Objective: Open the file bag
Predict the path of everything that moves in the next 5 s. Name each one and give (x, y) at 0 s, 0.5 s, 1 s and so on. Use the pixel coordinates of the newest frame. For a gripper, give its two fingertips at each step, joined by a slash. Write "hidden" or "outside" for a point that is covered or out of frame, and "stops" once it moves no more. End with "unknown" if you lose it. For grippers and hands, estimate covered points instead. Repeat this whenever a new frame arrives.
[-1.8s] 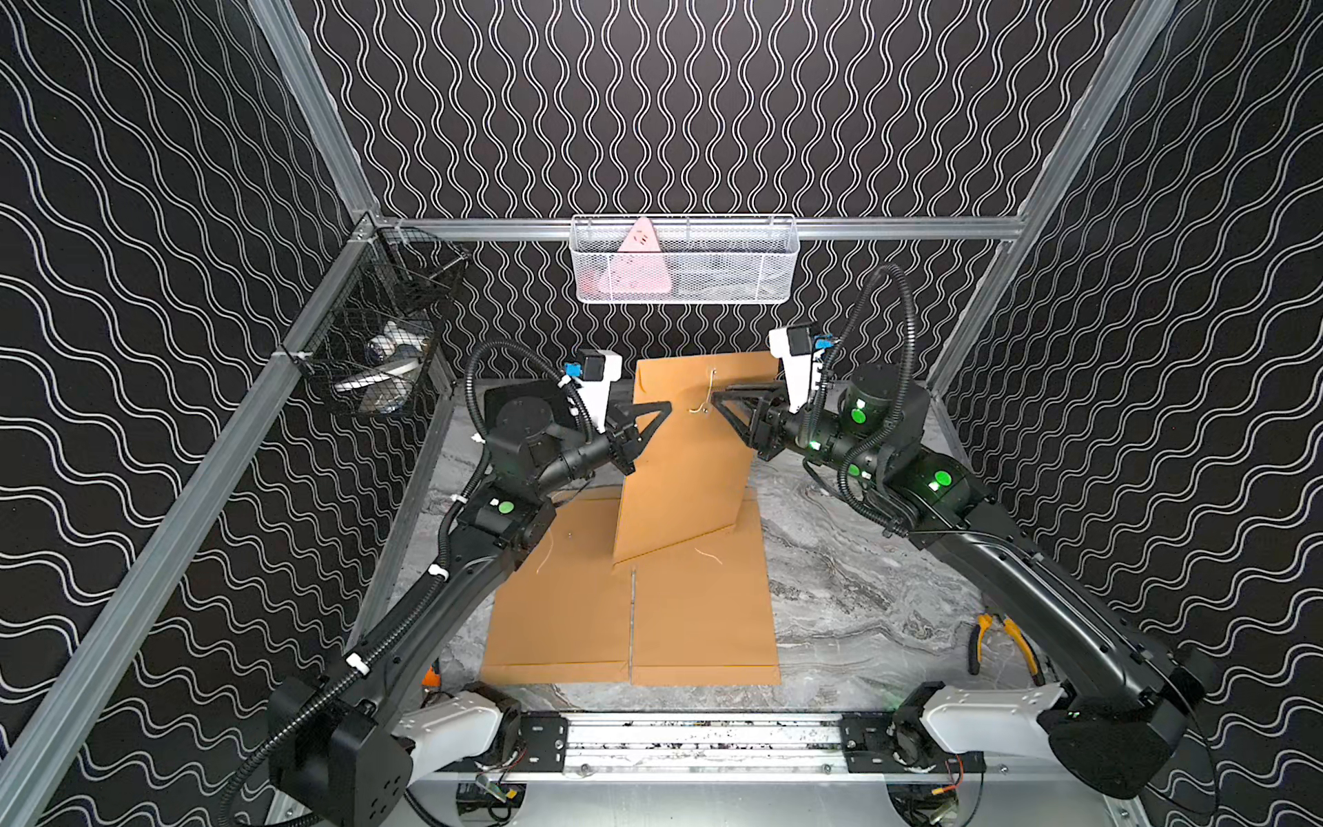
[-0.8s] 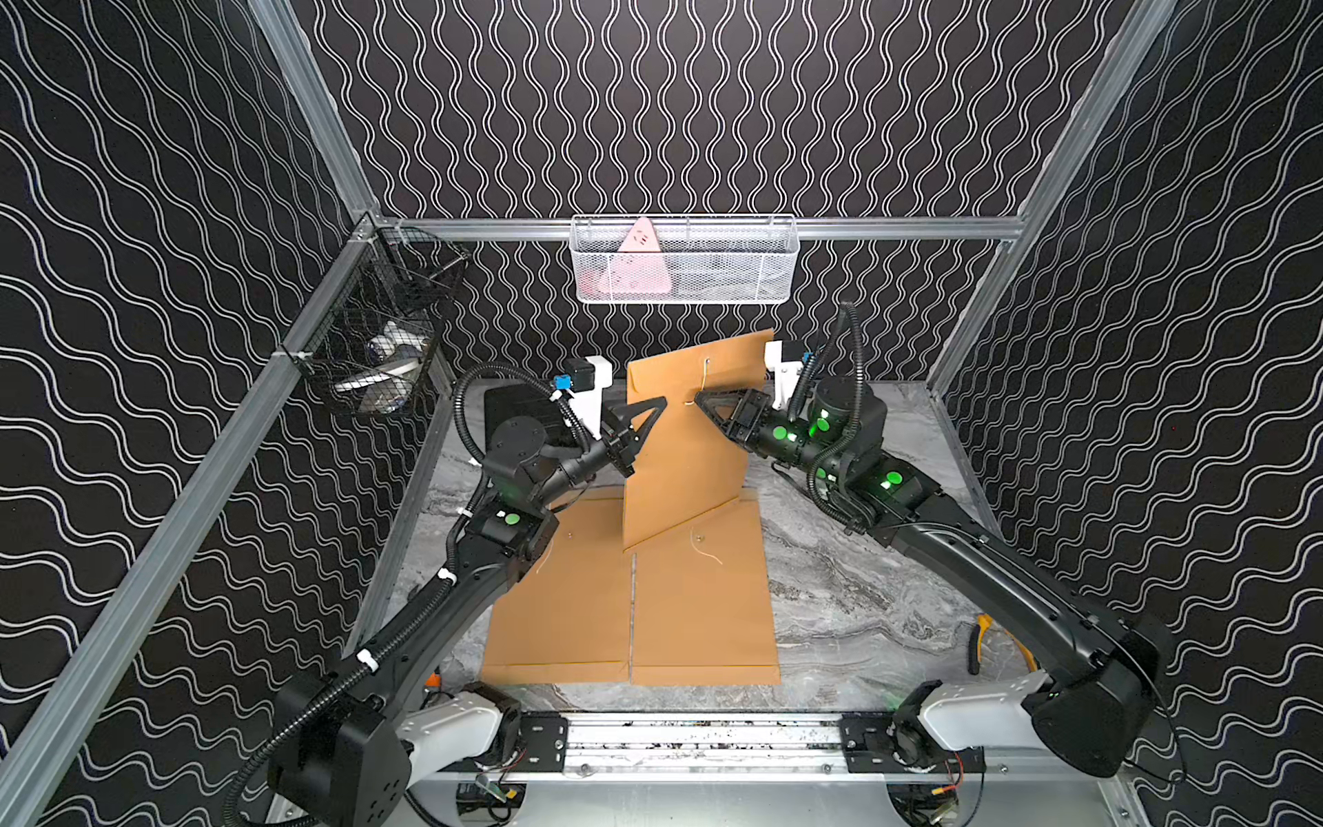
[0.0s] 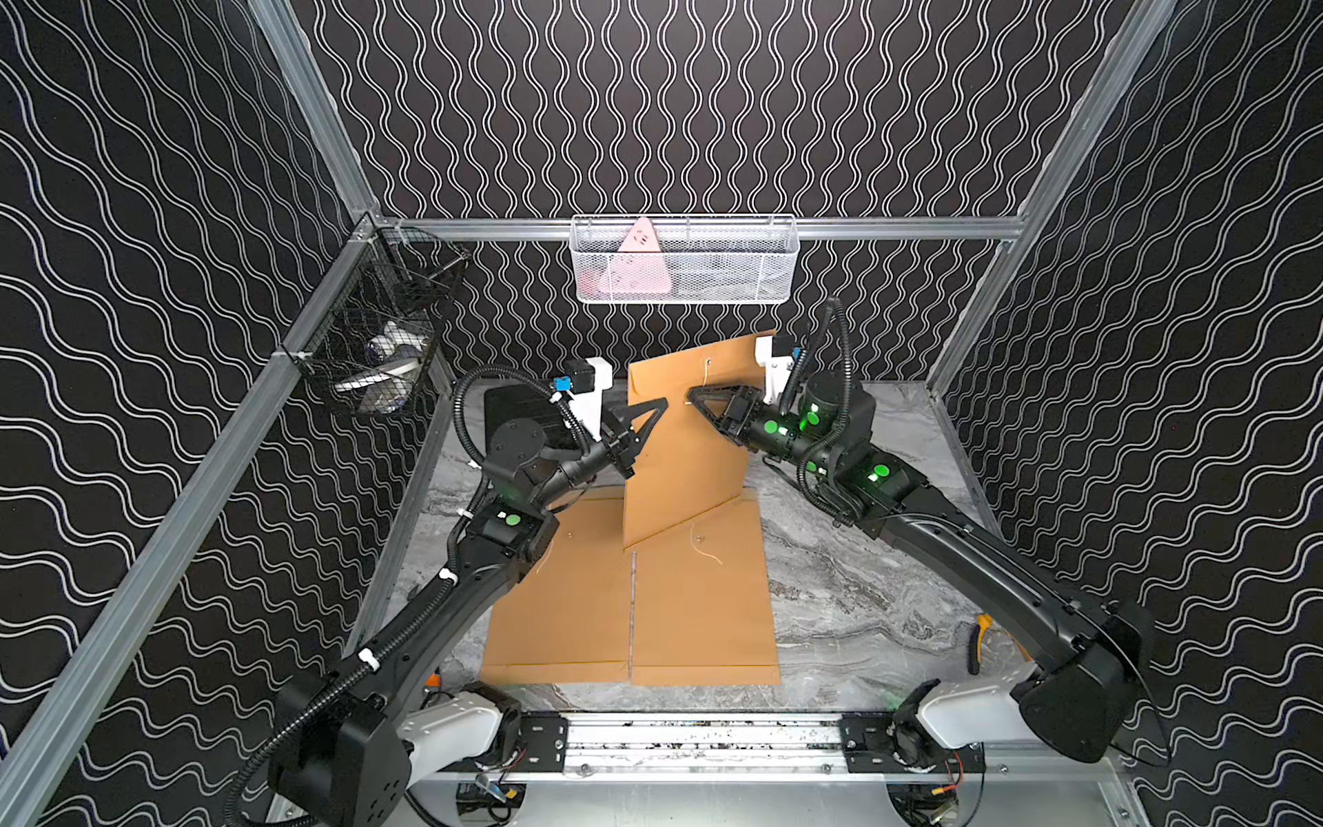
brown string-tie file bag: (692, 434) (692, 434) (694, 427) (690, 414) (685, 416) (683, 431) (682, 441) (685, 444) (683, 432) (678, 416) (670, 411)
robot's left gripper: (664, 401)/(665, 402) (665, 402)/(666, 403) (666, 401)/(667, 401) (660, 380)/(661, 380) (648, 382)/(648, 382) (649, 396)/(650, 396) (653, 405)/(654, 406) (656, 409)/(656, 409) (653, 394)/(654, 394) (645, 380)/(646, 380) (637, 373)/(637, 373)
robot's right gripper: (690, 393)/(694, 397) (689, 394)/(690, 394) (675, 397)/(675, 397) (682, 420)/(683, 420) (719, 410)/(719, 410) (736, 377)/(736, 377) (714, 375)/(714, 375) (683, 378)/(683, 378) (670, 400)/(670, 400) (683, 433)/(683, 434) (706, 432)/(706, 432)

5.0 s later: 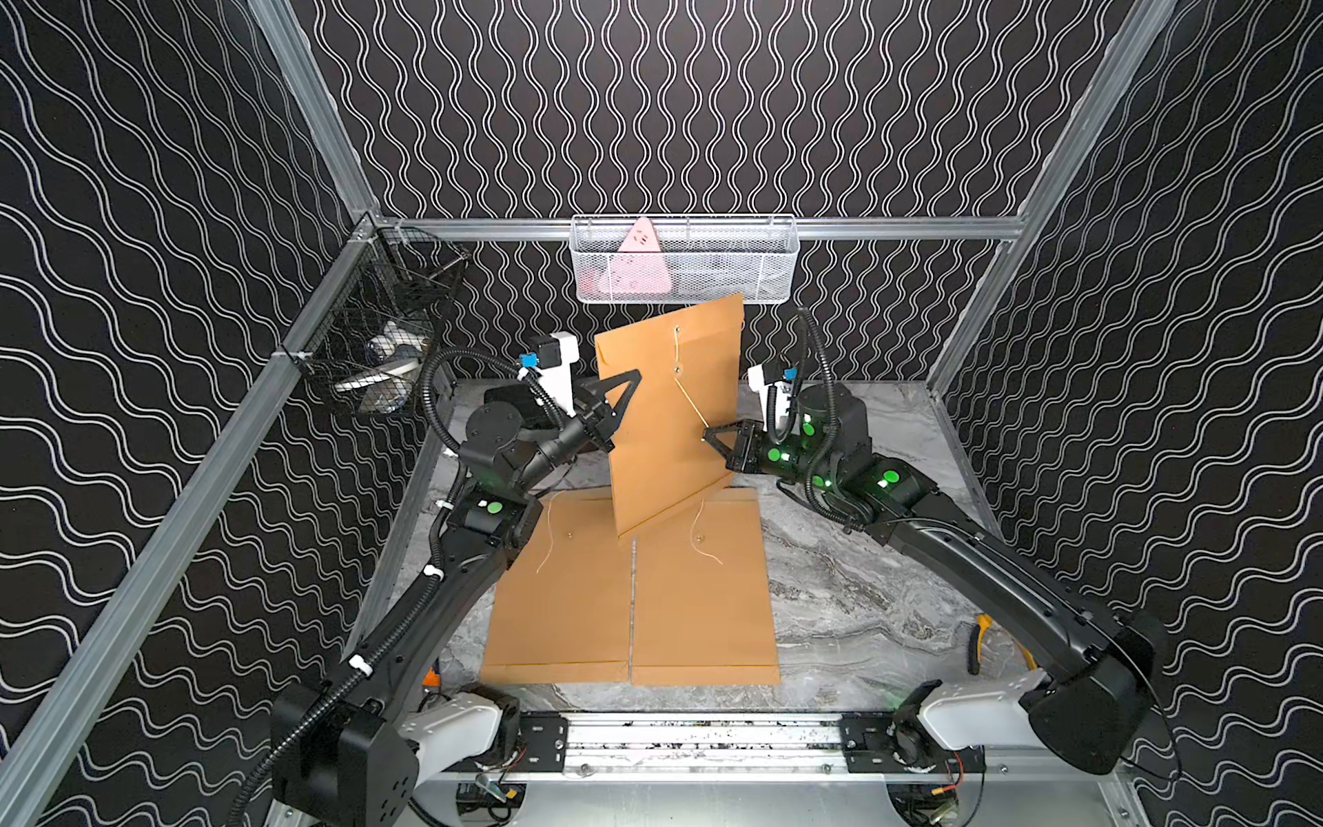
brown string-tie file bag: (670, 411) (674, 422) (675, 437) (678, 445) (680, 447) (680, 428) (680, 414) (680, 410) (678, 413) (674, 425) (674, 439)
robot's left gripper: (637, 373)/(637, 373) (636, 381)/(637, 382) (644, 403)/(644, 403) (648, 406)/(648, 406) (651, 405)/(651, 405) (650, 390)/(650, 391) (649, 372)/(649, 372) (643, 367)/(644, 367) (639, 370)/(640, 370) (640, 385)/(640, 385) (642, 401)/(642, 401)
robot's right gripper: (706, 432)/(706, 432) (748, 395)/(748, 395) (737, 372)/(737, 373) (699, 372)/(699, 372) (674, 384)/(675, 384) (662, 415)/(662, 415) (682, 443)/(682, 443) (714, 438)/(714, 438) (741, 424)/(741, 424) (757, 390)/(758, 390) (757, 361)/(757, 361)

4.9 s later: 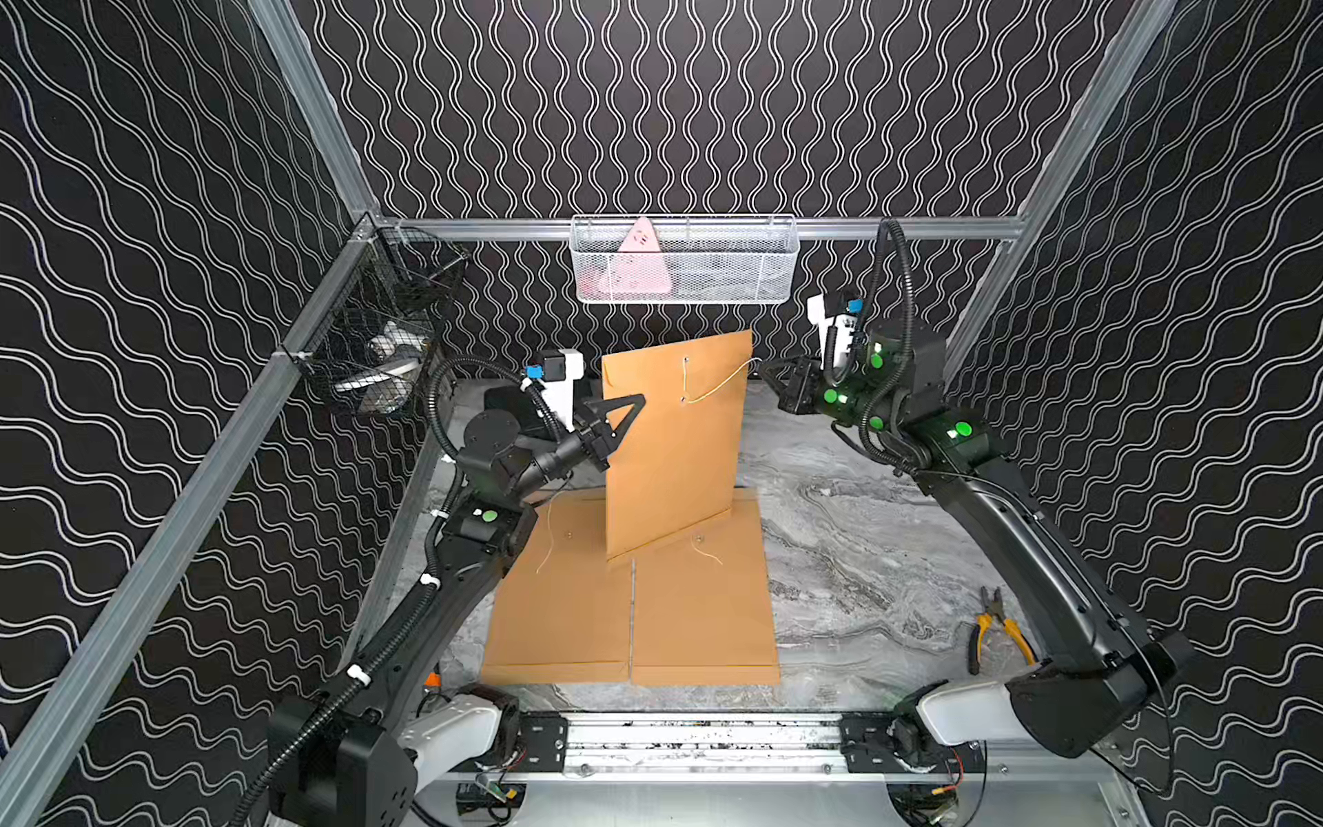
brown string-tie file bag: (674, 436) (674, 451) (678, 452) (679, 443) (685, 406) (690, 396) (691, 418) (694, 425) (699, 435) (705, 447) (706, 454)
robot's left gripper: (642, 397)/(642, 398) (644, 410)/(644, 410) (645, 410)/(646, 410) (646, 406)/(646, 407) (650, 366)/(650, 366) (650, 353)/(651, 353) (651, 383)/(652, 383) (653, 389)/(654, 390) (657, 398)/(657, 398) (659, 403)/(659, 403) (660, 408)/(660, 409)
robot's right gripper: (758, 367)/(759, 367) (740, 345)/(741, 345) (685, 349)/(685, 348) (665, 371)/(665, 371) (711, 452)/(712, 451) (738, 467)/(762, 462) (768, 404)/(791, 403) (756, 387)/(771, 385) (750, 371)/(761, 366) (752, 367)/(761, 358) (756, 361)/(762, 352)

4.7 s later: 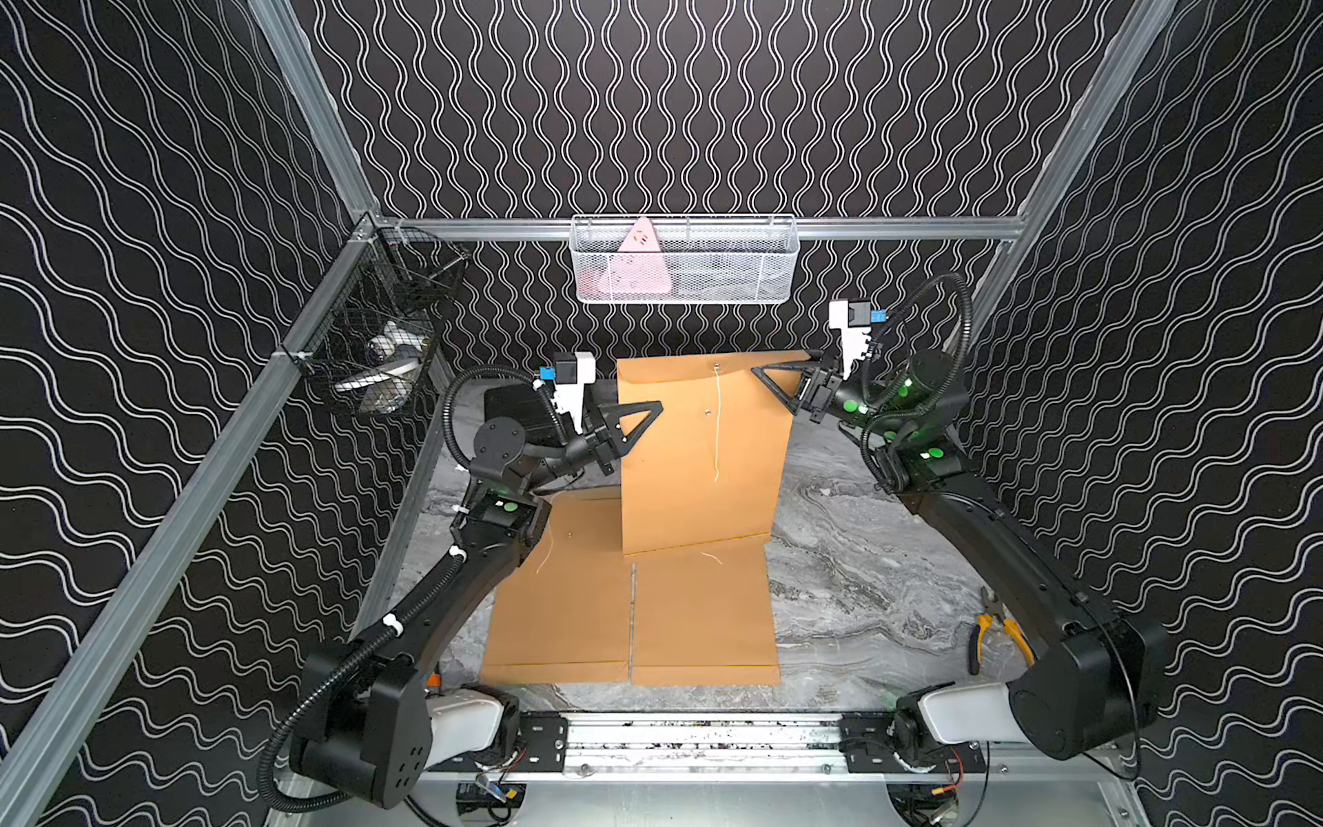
brown string-tie file bag: (705, 451) (707, 456) (709, 464) (712, 471) (713, 473) (706, 449) (707, 439) (723, 444) (760, 461) (817, 494) (841, 524)
robot's left gripper: (659, 405)/(660, 405) (659, 409)/(660, 409) (656, 408)/(660, 414) (655, 382)/(662, 392) (657, 381)/(658, 382) (648, 365)/(648, 366) (637, 349)/(637, 349) (635, 356)/(641, 359) (613, 385)/(627, 385) (591, 422)/(609, 421) (589, 425)/(607, 426)
robot's right gripper: (754, 364)/(762, 354) (757, 358)/(760, 353) (757, 358)/(757, 358) (757, 370)/(757, 370) (755, 378)/(756, 378) (753, 392)/(755, 385) (750, 425)/(753, 420) (755, 424)/(755, 424) (785, 429)/(786, 429) (833, 451)/(834, 451) (847, 490)/(848, 491)

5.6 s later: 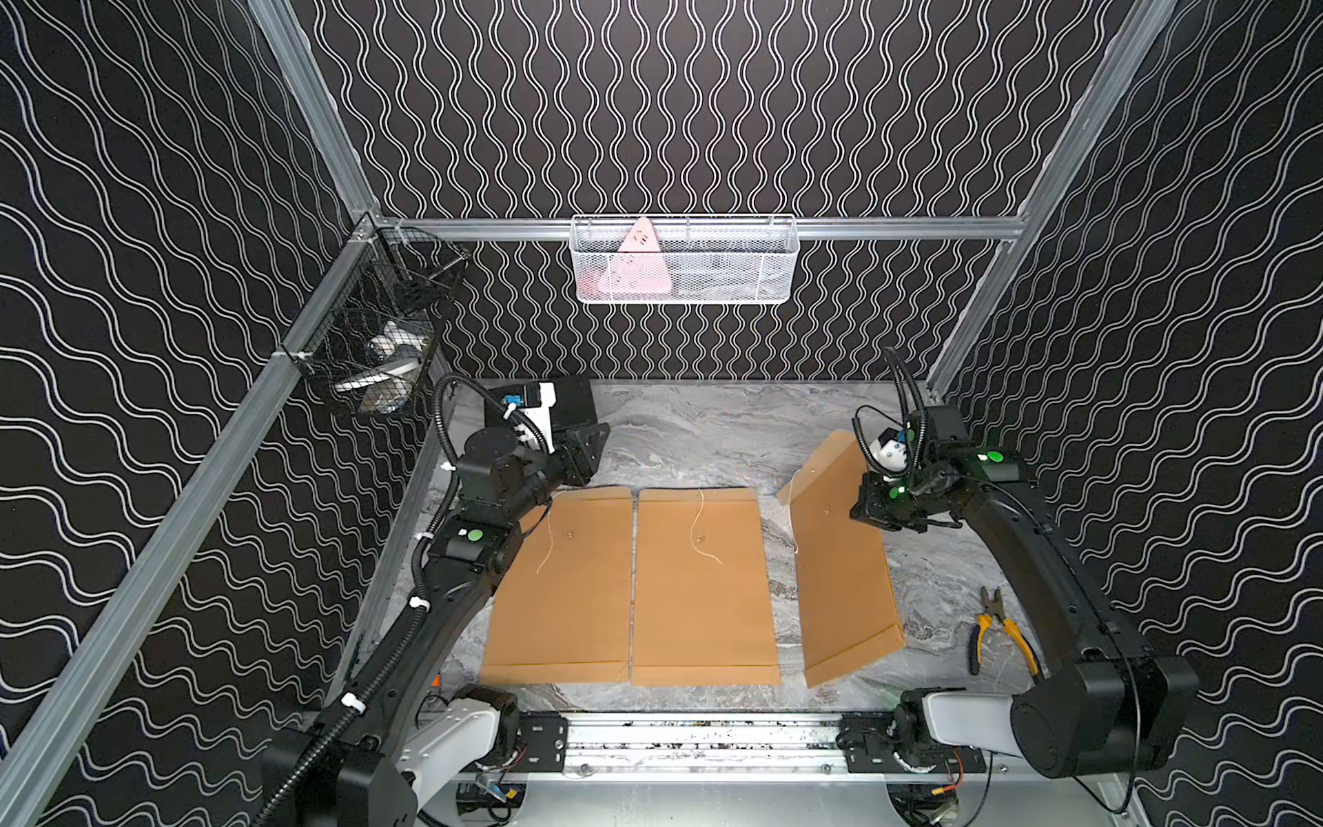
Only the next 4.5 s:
robot's right gripper: (851, 515)/(853, 515) (846, 519)/(848, 519) (848, 521)/(849, 522) (850, 521)/(851, 521) (851, 519)/(852, 520) (847, 518)/(858, 521) (852, 517)/(867, 522) (860, 519)/(878, 525) (863, 519)/(883, 526) (867, 519)/(892, 528)

